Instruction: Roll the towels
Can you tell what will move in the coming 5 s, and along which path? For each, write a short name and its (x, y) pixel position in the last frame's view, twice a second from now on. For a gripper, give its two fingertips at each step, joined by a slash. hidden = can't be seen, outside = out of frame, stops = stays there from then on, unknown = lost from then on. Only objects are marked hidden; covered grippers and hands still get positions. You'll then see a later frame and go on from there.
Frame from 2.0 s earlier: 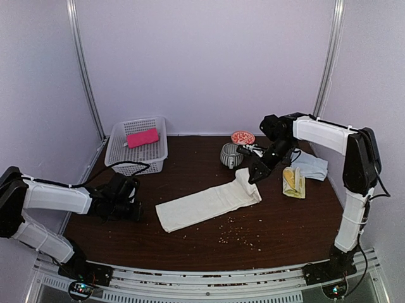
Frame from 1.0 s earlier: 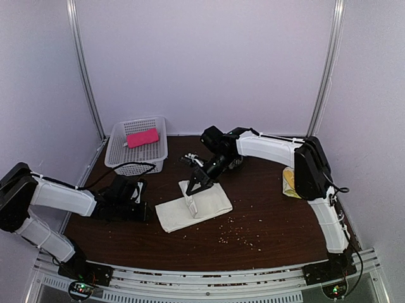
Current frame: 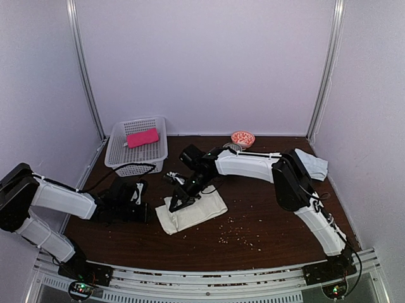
white towel with blue motif: (191, 210) (190, 210) (187, 211) (188, 212) (194, 215) (196, 218) (199, 218) stops
robot's left gripper: (151, 213)/(156, 213) (151, 213)/(156, 213) (144, 208)/(149, 209) (162, 203)/(165, 203) (161, 214)/(162, 214) (173, 190)/(176, 191) (207, 207)/(208, 208) (223, 247)/(224, 247) (223, 231)/(225, 234) (228, 244)/(229, 247) (228, 247)/(228, 249)
robot's right gripper: (172, 211)/(172, 211) (165, 214)/(165, 214) (166, 214)/(170, 213) (197, 191)/(200, 190) (215, 203)/(218, 201) (231, 225)/(232, 222) (255, 176)/(257, 173) (256, 173)/(258, 170) (257, 163)/(265, 156) (239, 199)/(239, 199) (234, 228)/(235, 228)

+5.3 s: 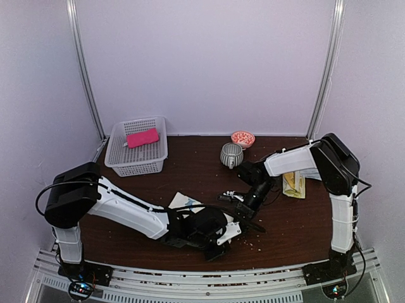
white towel with blue motif: (200, 220) (204, 227) (206, 231) (211, 227) (225, 214) (224, 213) (224, 212) (223, 211) (223, 213) stops
robot's left gripper: (229, 247)/(230, 249) (221, 246)/(222, 250) (197, 224)/(199, 226) (200, 207)/(202, 209) (217, 194)/(222, 199) (230, 210)/(233, 222) (228, 235)/(229, 247) (230, 237)/(231, 246) (229, 242)/(229, 243) (222, 244)/(222, 244) (223, 242)/(223, 242)
robot's right gripper: (235, 229)/(235, 229) (237, 237)/(238, 237) (244, 229)/(244, 228) (267, 180)/(271, 174) (264, 174)/(277, 159) (262, 179)/(271, 167) (261, 182)/(268, 170) (261, 184)/(267, 172) (265, 179)/(271, 168) (256, 223)/(256, 209) (238, 252)/(234, 236)

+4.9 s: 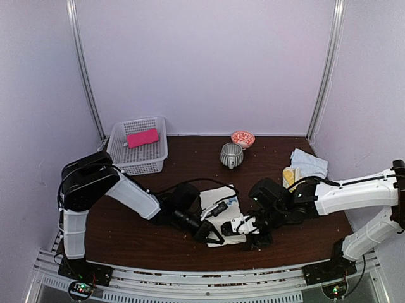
robot's left gripper: (223, 242)/(223, 242) (223, 241)/(223, 241) (223, 241)/(223, 241) (215, 241)/(217, 242) (193, 216)/(197, 224) (219, 238)/(219, 250) (218, 241)/(217, 250) (225, 243)/(224, 247) (227, 247)/(227, 248) (226, 251)/(226, 251) (225, 245)/(225, 246)
robot's right gripper: (240, 249)/(237, 233) (230, 245)/(227, 232) (230, 245)/(229, 237) (229, 245)/(229, 243) (228, 242)/(228, 241) (230, 245)/(230, 245) (230, 246)/(230, 246) (231, 246)/(231, 246) (239, 229)/(239, 226) (237, 221)/(238, 217) (235, 208)/(237, 203)

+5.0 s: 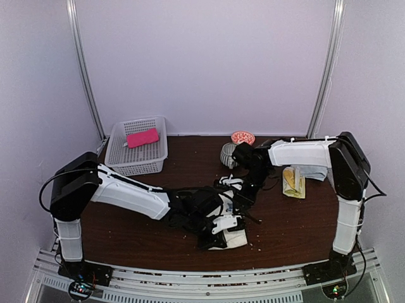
white towel with blue motif: (225, 220) (229, 219) (230, 219) (230, 219) (230, 219) (226, 223) (226, 225) (229, 224) (230, 225) stops
robot's left gripper: (225, 246)/(225, 246) (234, 243)/(234, 243) (234, 242)/(234, 242) (234, 242)/(234, 242) (233, 242)/(233, 242) (216, 239)/(219, 243) (198, 214)/(201, 224) (226, 233)/(227, 245) (227, 241)/(226, 252) (229, 246)/(229, 248) (229, 246)/(230, 247)
robot's right gripper: (235, 212)/(237, 207) (261, 157)/(262, 146) (259, 243)/(254, 230) (244, 249)/(240, 236) (241, 246)/(239, 238) (235, 246)/(234, 244) (233, 245)/(233, 245) (235, 245)/(235, 245) (235, 245)/(235, 245) (236, 241)/(236, 239) (251, 155)/(252, 148)

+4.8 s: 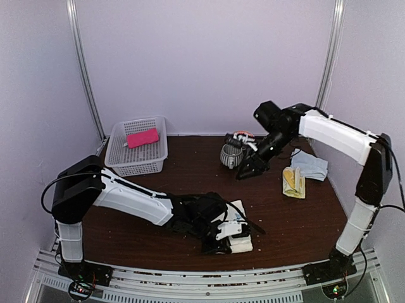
robot's left gripper: (229, 249)/(230, 251) (235, 244)/(235, 245) (234, 244)/(235, 245) (234, 244)/(235, 245) (205, 219)/(209, 225) (224, 223)/(226, 237) (227, 236)/(226, 247) (228, 240)/(228, 243) (228, 246)/(228, 249) (235, 244)/(235, 245) (234, 241)/(234, 241)
robot's right gripper: (238, 179)/(239, 174) (248, 188)/(246, 179) (248, 249)/(245, 238) (241, 245)/(240, 241) (237, 247)/(236, 244) (236, 242)/(236, 242) (237, 243)/(237, 243) (238, 230)/(238, 227) (238, 223)/(240, 219) (235, 173)/(238, 167) (257, 215)/(252, 196)

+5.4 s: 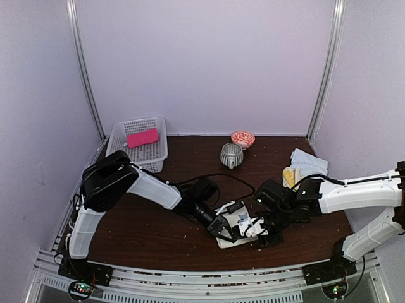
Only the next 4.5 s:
white towel with blue motif: (236, 227) (236, 228) (227, 235) (228, 234) (229, 232) (231, 232) stops
robot's left gripper: (234, 241)/(234, 241) (233, 241)/(235, 241) (209, 227)/(214, 232) (202, 209)/(208, 224) (223, 237)/(225, 251) (229, 242)/(229, 246) (232, 245)/(233, 248) stops
robot's right gripper: (253, 247)/(250, 233) (246, 243)/(244, 234) (242, 248)/(240, 245) (239, 243)/(238, 241) (238, 241)/(238, 239) (238, 239)/(237, 234) (253, 141)/(268, 120) (264, 210)/(258, 190) (249, 250)/(244, 232) (242, 248)/(239, 236)

